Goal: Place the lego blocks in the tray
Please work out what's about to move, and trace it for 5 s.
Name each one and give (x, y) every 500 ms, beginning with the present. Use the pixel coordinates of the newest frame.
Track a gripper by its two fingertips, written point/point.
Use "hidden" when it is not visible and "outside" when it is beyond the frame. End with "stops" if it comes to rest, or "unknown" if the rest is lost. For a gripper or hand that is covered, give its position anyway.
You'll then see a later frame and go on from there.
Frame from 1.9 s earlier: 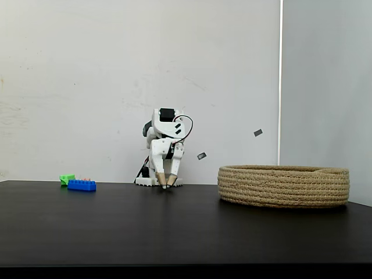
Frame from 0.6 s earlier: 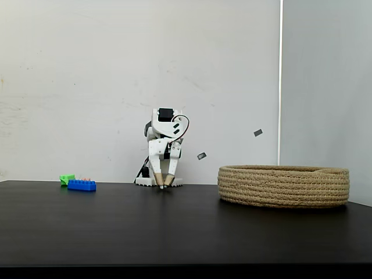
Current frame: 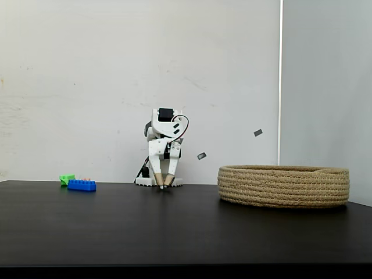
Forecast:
blue lego block: (82, 185) (82, 185) (82, 185) (82, 185) (82, 185) (82, 185) (82, 185) (82, 185) (82, 185) (80, 185) (70, 184)
gripper: (163, 185)/(164, 185) (161, 178)/(161, 178) (140, 158)/(151, 160) (108, 156)/(122, 159) (87, 162)/(102, 165) (75, 170)/(92, 173) (78, 183)/(95, 185) (79, 185)/(94, 187) (80, 187)/(93, 189) (79, 192)/(93, 193) (83, 196)/(88, 196)

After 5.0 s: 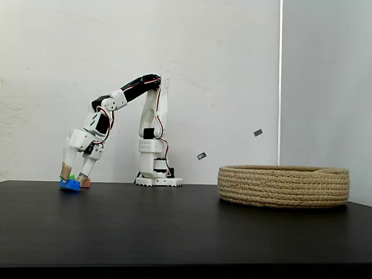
blue lego block: (70, 184) (146, 165) (223, 146) hidden hidden hidden hidden hidden hidden hidden hidden
gripper: (83, 196)/(88, 196) (106, 164)/(111, 165) (226, 124)/(231, 123) (238, 141)/(260, 138) (134, 151)/(158, 153) (96, 164)/(115, 168) (83, 169)/(101, 173) (82, 174)/(100, 177) (79, 178)/(97, 180) (81, 182)/(98, 183) (78, 183)/(87, 184)

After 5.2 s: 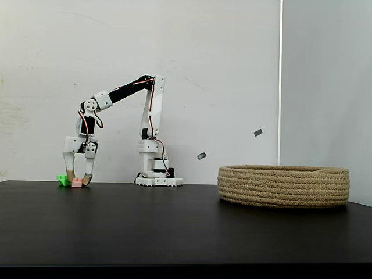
pink lego block: (77, 183) (95, 156) hidden hidden hidden hidden hidden hidden hidden hidden hidden
gripper: (76, 183)/(80, 184) (84, 164)/(90, 165) (189, 143)/(195, 142) (237, 143)/(258, 140) (144, 147)/(171, 148) (67, 156)/(85, 161) (57, 174)/(74, 178) (53, 171)/(70, 175) (55, 171)/(74, 175) (52, 166)/(72, 171) (49, 172)/(69, 178)

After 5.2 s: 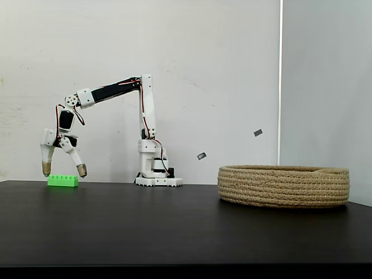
green lego block: (63, 181) (61, 180) (59, 180) (59, 176) (91, 150) (227, 127) hidden hidden hidden hidden hidden
gripper: (49, 174)/(70, 180) (50, 180)/(70, 184) (50, 182)/(65, 186) (50, 179)/(65, 182) (76, 156)/(95, 160) (203, 142)/(225, 144) (257, 143)/(277, 145) (199, 152)/(224, 154) (160, 180)/(160, 180) (163, 183)/(163, 183) (162, 185)/(163, 185)

